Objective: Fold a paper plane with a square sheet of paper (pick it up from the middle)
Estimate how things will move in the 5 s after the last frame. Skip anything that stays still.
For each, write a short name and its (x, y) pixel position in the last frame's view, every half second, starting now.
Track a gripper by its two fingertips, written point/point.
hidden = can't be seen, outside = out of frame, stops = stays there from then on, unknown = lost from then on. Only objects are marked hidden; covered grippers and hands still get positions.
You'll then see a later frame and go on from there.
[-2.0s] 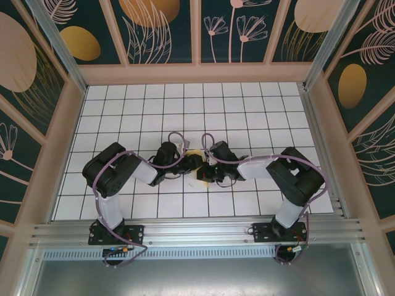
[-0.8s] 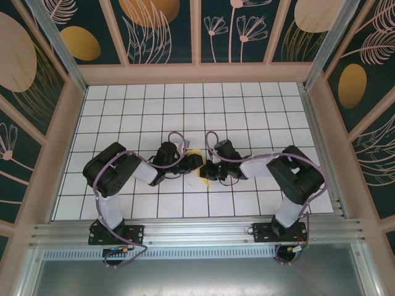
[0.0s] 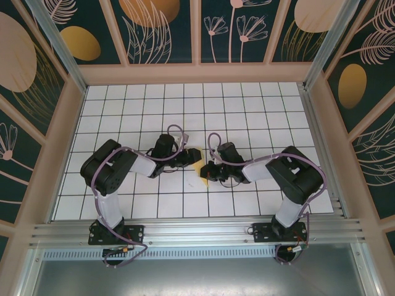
robot's left gripper: (197, 159)/(203, 156) (197, 156)/(202, 154) (192, 147)/(197, 145) (183, 133)/(189, 131) (180, 154)/(184, 151) (189, 155)/(193, 152) (193, 156)/(197, 152) (195, 154)/(199, 151) (192, 154)/(197, 150) (184, 153)/(189, 149) (179, 153)/(187, 150)
robot's right gripper: (200, 175)/(200, 175) (200, 175)/(200, 176) (200, 175)/(200, 175) (200, 175)/(200, 175) (199, 175)/(200, 175) (199, 175)/(200, 175) (199, 175)/(200, 175) (199, 175)/(200, 175) (205, 167)/(208, 167) (215, 158)/(219, 160) (221, 157)/(227, 159)

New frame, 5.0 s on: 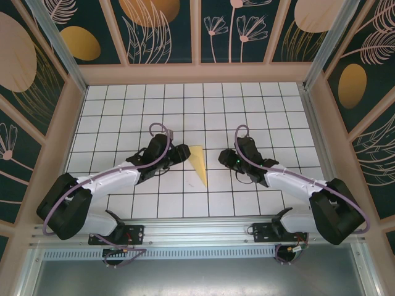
robot's left gripper: (179, 153)/(187, 150) (189, 162)/(201, 159) (191, 162)/(203, 160) (190, 164)/(195, 163) (193, 163)/(193, 163) (190, 162)/(191, 162) (190, 162)/(190, 162) (188, 164)/(189, 164) stops
robot's right gripper: (221, 157)/(227, 159) (234, 162)/(241, 166) (235, 163)/(243, 168) (234, 163)/(242, 169) (230, 165)/(238, 170) (217, 161)/(226, 165) (197, 161)/(207, 164) (196, 159)/(206, 162) (196, 160)/(206, 164) (190, 159)/(199, 160) (192, 163)/(202, 164)

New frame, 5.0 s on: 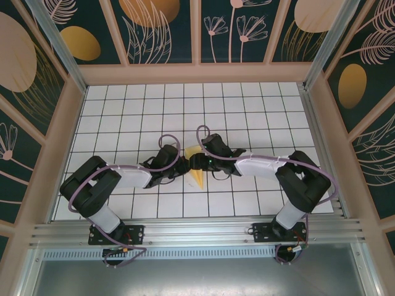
yellow folded paper: (194, 162) (194, 162) (194, 162) (194, 163) (194, 163) (195, 163) (200, 156) stops
robot's left gripper: (189, 165)/(190, 165) (188, 166)/(189, 166) (188, 166)/(189, 166) (188, 167)/(189, 167) (188, 167)/(188, 167) (187, 167)/(189, 166) (178, 154)/(184, 151) (170, 158)/(177, 155) stops
robot's right gripper: (192, 163)/(202, 164) (192, 160)/(204, 160) (192, 166)/(203, 166) (192, 169)/(199, 169) (193, 171)/(199, 171) (196, 171)/(197, 171) (201, 158)/(202, 158) stops

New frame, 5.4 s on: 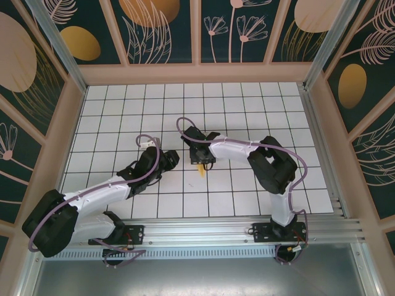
robot's left gripper: (168, 158)/(176, 154) (165, 155)/(173, 151) (161, 153)/(169, 150) (159, 153)/(167, 149) (156, 152)/(165, 148) (153, 152)/(162, 149) (149, 151)/(160, 147) (133, 148)/(154, 141) (103, 148)/(123, 135) (98, 144)/(118, 134) (100, 141)/(121, 134)
robot's right gripper: (200, 159)/(202, 159) (197, 159)/(199, 159) (197, 157)/(199, 157) (197, 158)/(199, 158) (197, 157)/(199, 156) (193, 150)/(199, 150) (200, 126)/(210, 126) (251, 125)/(267, 131) (269, 128)/(286, 135) (266, 137)/(282, 140) (267, 135)/(287, 138)

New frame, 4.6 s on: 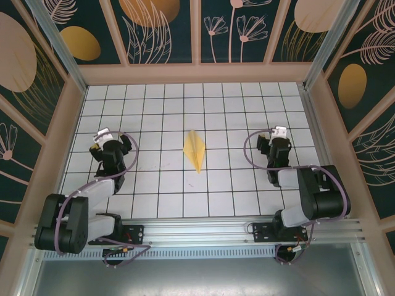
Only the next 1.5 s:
robot's left gripper: (98, 144)/(119, 135) (100, 141)/(122, 134) (98, 139)/(120, 132) (106, 135)/(128, 132)

